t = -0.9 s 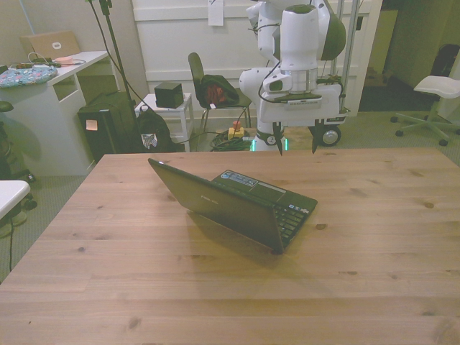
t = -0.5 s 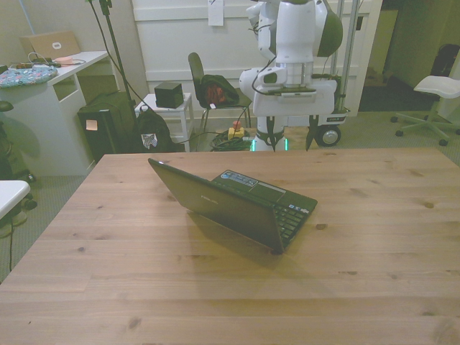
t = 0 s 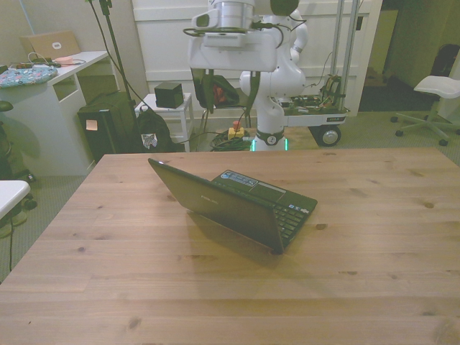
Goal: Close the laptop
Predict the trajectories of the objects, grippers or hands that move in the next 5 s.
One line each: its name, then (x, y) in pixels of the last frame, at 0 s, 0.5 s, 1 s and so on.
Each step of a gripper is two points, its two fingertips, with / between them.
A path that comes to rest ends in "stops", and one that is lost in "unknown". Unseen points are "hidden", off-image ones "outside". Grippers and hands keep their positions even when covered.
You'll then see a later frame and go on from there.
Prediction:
black laptop: (239, 206) (239, 206) (239, 206) (239, 206) (239, 206) (239, 206) (239, 206) (239, 206) (239, 206) (239, 203) (244, 196)
gripper: (218, 112)/(250, 114) (150, 114)/(180, 120) (112, 129)/(139, 135) (119, 171)/(146, 180) (153, 202)/(187, 210) (173, 196)/(206, 204) (174, 192)/(193, 198) (167, 193)/(173, 195) (191, 201)/(191, 201) (224, 197)/(224, 197) (244, 179)/(244, 179)

